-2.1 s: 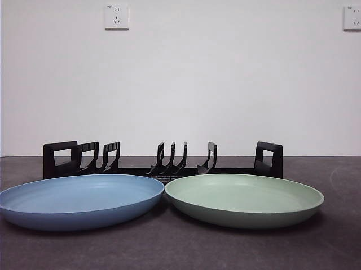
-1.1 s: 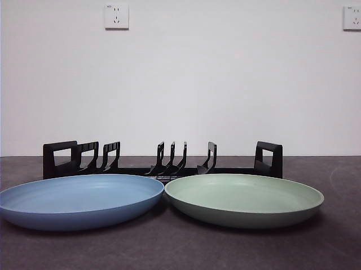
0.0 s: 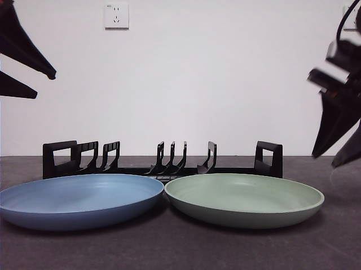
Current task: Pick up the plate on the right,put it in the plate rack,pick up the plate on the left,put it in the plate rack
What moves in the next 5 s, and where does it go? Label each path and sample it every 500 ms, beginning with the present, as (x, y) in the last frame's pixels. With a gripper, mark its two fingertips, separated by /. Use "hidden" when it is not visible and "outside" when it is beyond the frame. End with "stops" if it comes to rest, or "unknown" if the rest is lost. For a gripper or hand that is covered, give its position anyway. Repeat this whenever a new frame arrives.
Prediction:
green plate: (244, 200) (244, 200) (245, 168) (240, 121) (230, 109) (226, 112) (219, 118) (179, 65) (127, 49) (104, 67) (100, 100)
left gripper: (54, 77)/(36, 96) (82, 59)/(63, 75) (112, 48)/(97, 60) (154, 32)/(143, 39) (186, 50)/(180, 65) (199, 106)/(197, 130) (210, 120)/(209, 135) (201, 50)/(197, 58) (137, 17)/(133, 16) (107, 36)/(101, 34) (104, 68)/(98, 66)
right gripper: (314, 156)/(333, 165) (300, 198)/(323, 202) (300, 165)/(308, 167) (294, 116)/(301, 117) (284, 103)/(292, 105) (281, 98)/(290, 101) (272, 88)/(285, 95) (285, 7)/(306, 16) (290, 10)/(312, 17) stops

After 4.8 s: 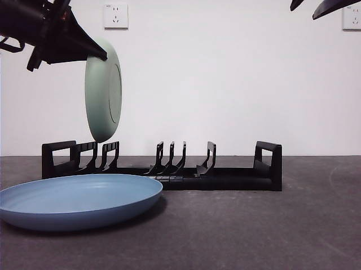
green plate: (103, 90) (95, 116) (90, 124) (89, 127) stops
blue plate: (81, 201) (81, 201) (81, 201) (81, 201) (81, 201) (81, 201) (81, 201) (90, 174) (149, 100) (194, 86) (193, 87)
black plate rack: (162, 169) (162, 169) (154, 169) (151, 169) stops
left gripper: (105, 58)/(100, 56) (101, 85)/(96, 83) (99, 91)/(94, 91) (108, 92)/(91, 99) (106, 37)/(79, 54) outside outside outside outside (189, 70)/(181, 82) (207, 101)/(205, 120)
right gripper: (292, 10)/(314, 19) (292, 11)/(314, 20) (292, 11)/(314, 20) (293, 13)/(315, 21) (272, 21)/(292, 36) (197, 98)/(218, 114) (156, 174)/(175, 184) (167, 181)/(174, 181) (217, 104)/(224, 104) (255, 89)/(261, 89) (256, 87)/(263, 89)

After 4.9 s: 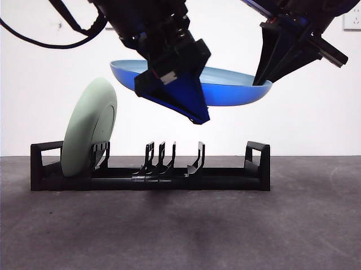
blue plate: (191, 83) (203, 99) (229, 73) (189, 50) (198, 70) (194, 113) (192, 129) (198, 130) stops
left gripper: (205, 102)/(203, 122) (216, 97)/(213, 110) (264, 40)/(259, 48) (202, 2)/(197, 2) (211, 26)/(206, 26) (212, 73)/(206, 73) (209, 91)/(199, 97) (228, 71)/(201, 93) outside outside outside
right gripper: (254, 88)/(261, 89) (264, 84)/(272, 86) (311, 1)/(332, 8) outside outside outside outside outside (338, 0)/(344, 8) outside outside

